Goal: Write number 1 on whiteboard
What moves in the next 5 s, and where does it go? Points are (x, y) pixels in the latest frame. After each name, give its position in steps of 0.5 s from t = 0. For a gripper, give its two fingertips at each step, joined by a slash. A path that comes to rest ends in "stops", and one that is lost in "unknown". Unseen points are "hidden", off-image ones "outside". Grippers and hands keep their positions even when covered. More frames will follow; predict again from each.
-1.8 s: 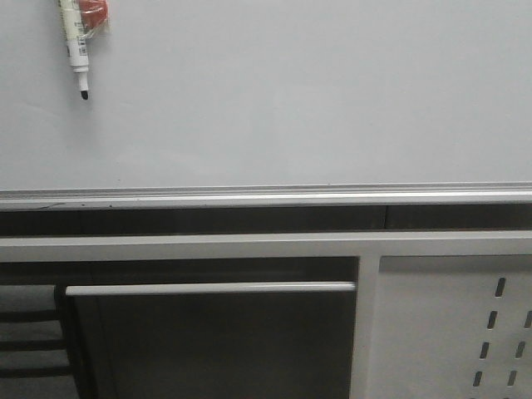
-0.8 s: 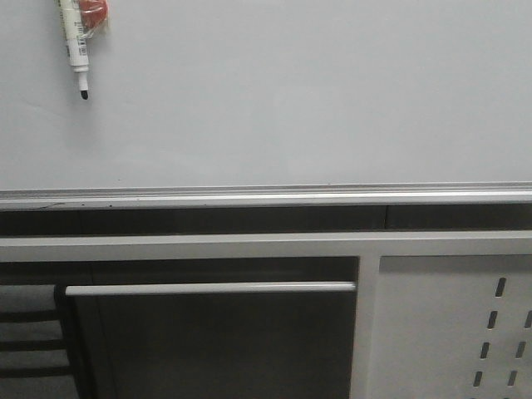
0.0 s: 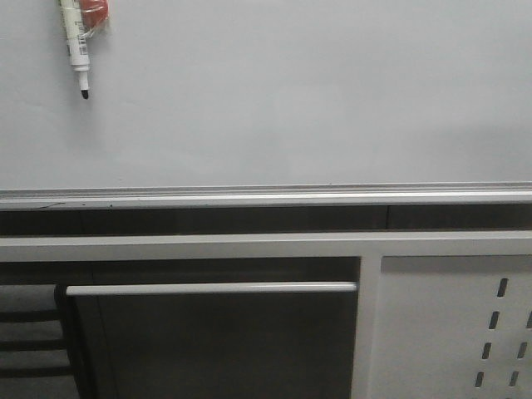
white marker with red magnet: (74, 10) (74, 10) (74, 10) (76, 10) (79, 10) (158, 48) (256, 107) (290, 131) (301, 135) (304, 126) (325, 82)
robot's left gripper: outside outside outside outside outside (142, 1)/outside (265, 135)/(269, 142) (295, 158)/(300, 165) (298, 150)/(303, 157) (298, 147)/(303, 154) (288, 119)/(300, 135)

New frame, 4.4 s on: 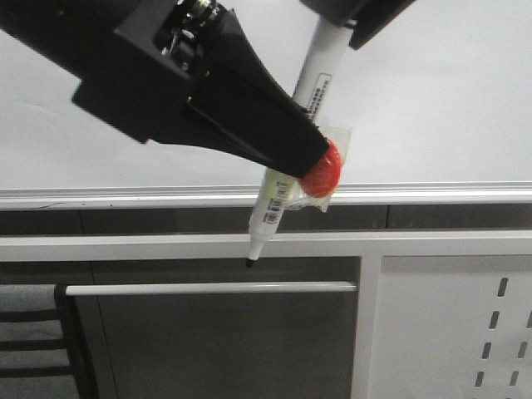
white marker with red magnet: (300, 135) (321, 91) (342, 47) (356, 9) (345, 0) (347, 0) (346, 0) (326, 5) (296, 43) (267, 13) (243, 13)
robot's left gripper: (298, 148)/(303, 155) (296, 141)/(303, 150) outside outside outside outside outside outside outside (46, 7)/(47, 2) (170, 24)/(173, 20)
robot's right gripper: outside outside outside outside outside outside outside outside (387, 9)/(397, 6) outside outside

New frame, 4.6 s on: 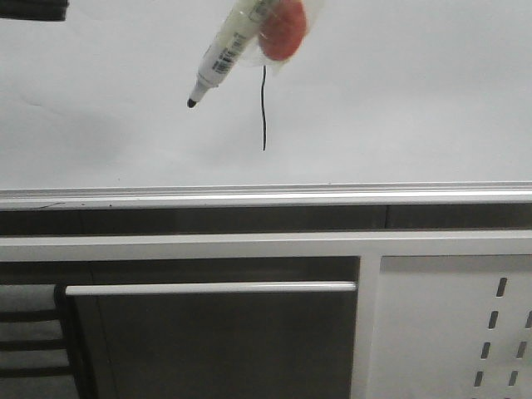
white marker with red magnet: (261, 7) (238, 15) (215, 23) (198, 31) (184, 38) (80, 19) (58, 15) (99, 22) (118, 33) (125, 47) (125, 49)
robot's left gripper: (66, 7)/outside (181, 29)/(188, 31) (185, 54)/(197, 62) (193, 68)/(195, 72) (188, 61)/(191, 64) (35, 3)/(44, 2) (58, 8)/(68, 9) (109, 17)/(119, 20) (121, 41)/(130, 45) (123, 45)/(132, 49) (118, 48)/(138, 57)

